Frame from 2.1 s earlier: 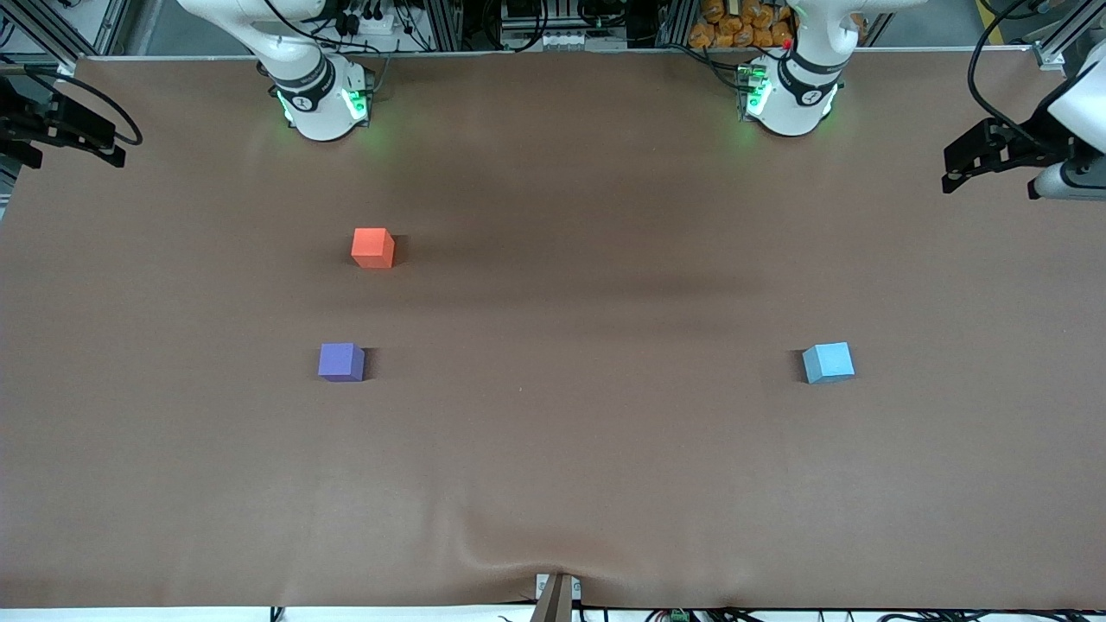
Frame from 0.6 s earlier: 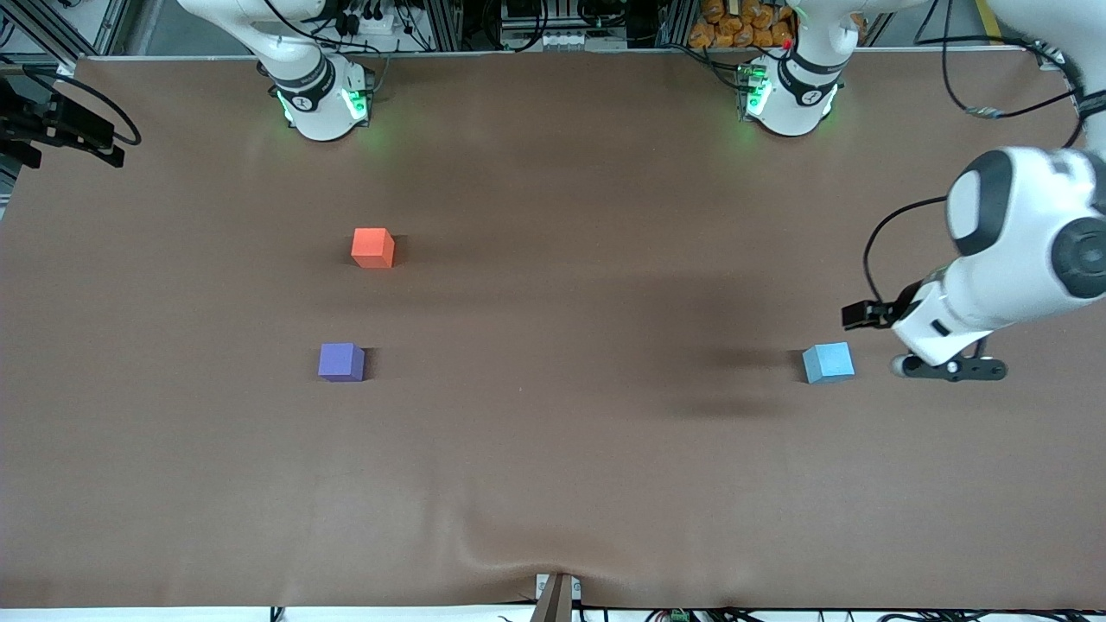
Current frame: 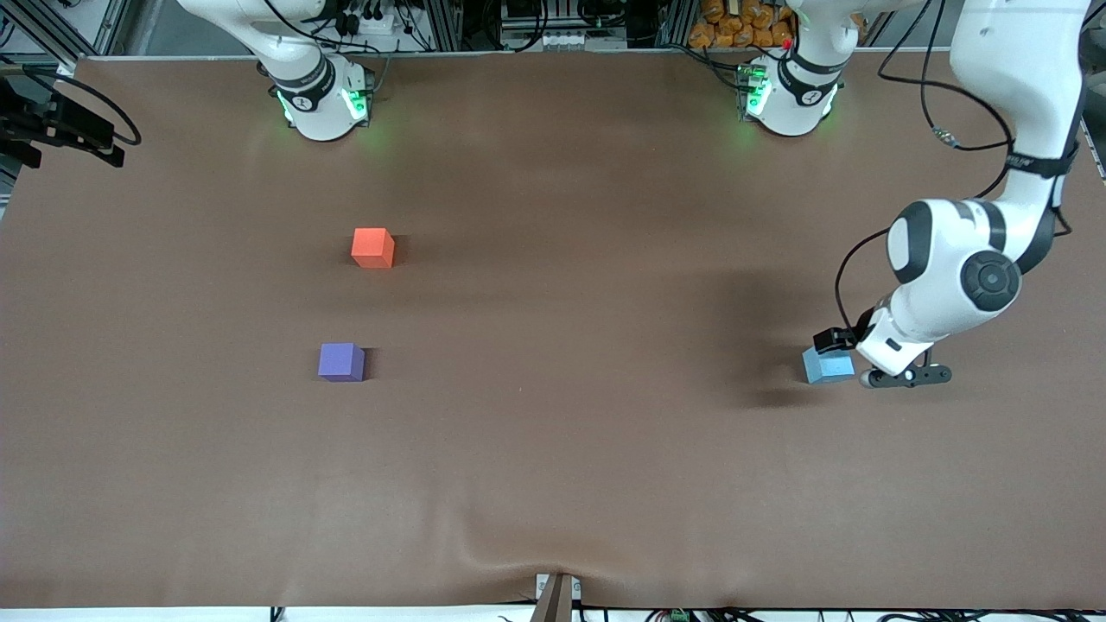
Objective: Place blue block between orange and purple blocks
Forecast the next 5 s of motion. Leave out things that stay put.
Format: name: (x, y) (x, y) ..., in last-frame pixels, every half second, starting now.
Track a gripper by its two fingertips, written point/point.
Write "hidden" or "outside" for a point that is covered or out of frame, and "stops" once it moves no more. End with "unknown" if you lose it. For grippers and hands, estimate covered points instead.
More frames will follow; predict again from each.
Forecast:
light blue block: (828, 363) (828, 363) (835, 361) (826, 332) (798, 283) hidden (565, 275) hidden hidden hidden (537, 290)
robot's left gripper: (821, 350)/(868, 347) (801, 365)/(845, 361) (809, 371)/(837, 368) (845, 340)/(879, 337) (774, 283)/(808, 280) (641, 250)/(674, 248) (562, 267)/(591, 265) (533, 287)/(558, 284) (511, 299)/(552, 296) (529, 311)/(582, 303) (726, 343)/(790, 327)
robot's right gripper: (42, 161)/(119, 160) (42, 161)/(119, 160) (43, 159)/(120, 159) (43, 159)/(120, 158) (43, 159)/(120, 158) (41, 159)/(118, 158) (40, 159)/(117, 159) (39, 159)/(116, 159) (40, 160)/(116, 160) (64, 180)/(138, 179) (143, 224)/(209, 218)

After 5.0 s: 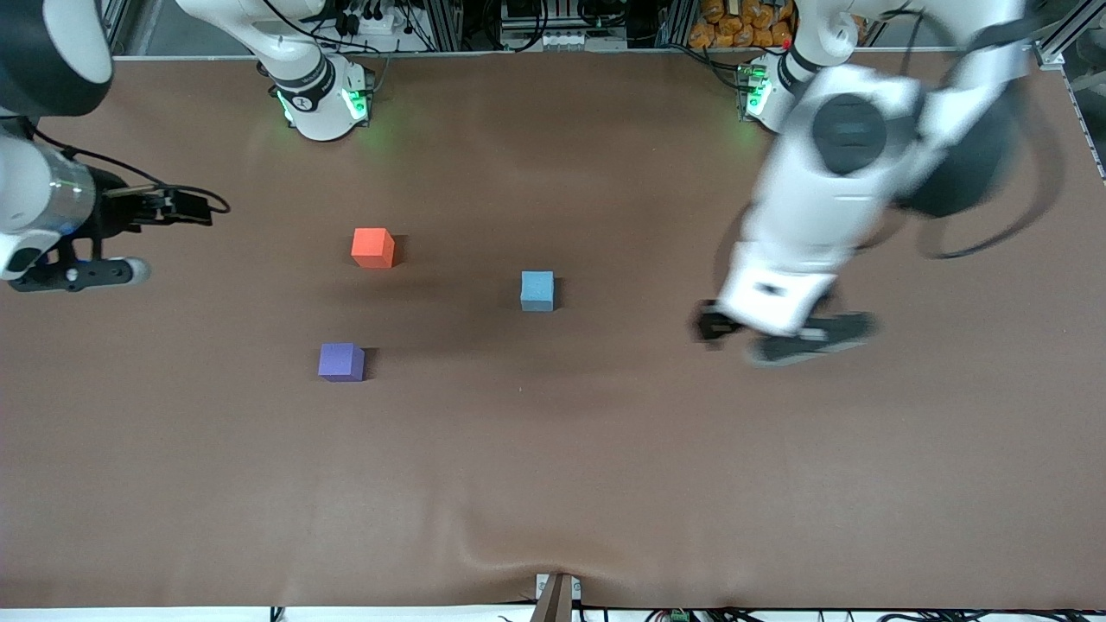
light blue block: (537, 290) (537, 290) (537, 290) (537, 290) (537, 290) (537, 290) (537, 290) (491, 293) (439, 296) (386, 300) (346, 302)
robot's left gripper: (714, 343)/(777, 327) (866, 294)/(937, 283) (921, 229)/(998, 233) (935, 213)/(1011, 216) (941, 204)/(1016, 202) stops
robot's right gripper: (141, 224)/(207, 218) (251, 238)/(307, 227) (414, 280)/(469, 274) (508, 293)/(555, 287) (517, 287)/(561, 286) (512, 283)/(556, 284) (527, 286)/(553, 286) (459, 283)/(485, 286) (354, 291)/(380, 291) (341, 292)/(364, 291) (332, 293)/(354, 293)

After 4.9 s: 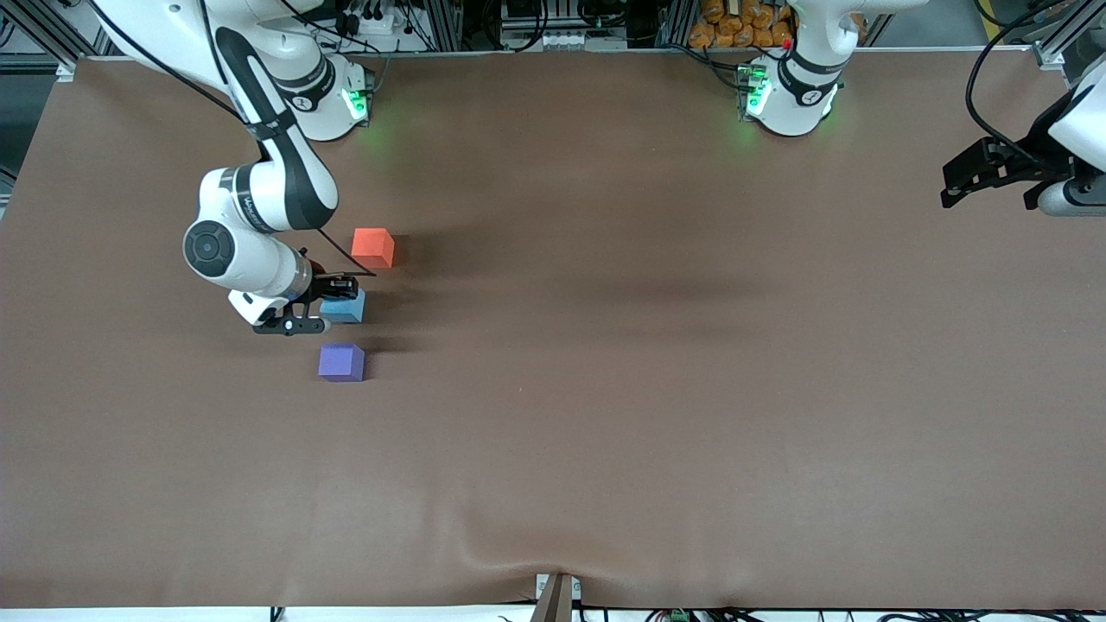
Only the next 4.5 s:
robot's left gripper: (946, 202)/(1023, 203) (940, 202)/(1014, 204) (920, 199)/(995, 203) (926, 199)/(1001, 203) stops
robot's right gripper: (328, 295)/(351, 294) (340, 294)/(362, 294) (343, 294)/(365, 294) (337, 294)/(373, 294) (318, 286)/(364, 283) (207, 293)/(269, 284) (131, 277)/(198, 269) (92, 201)/(166, 199) (93, 188)/(165, 191) (94, 190)/(166, 190)

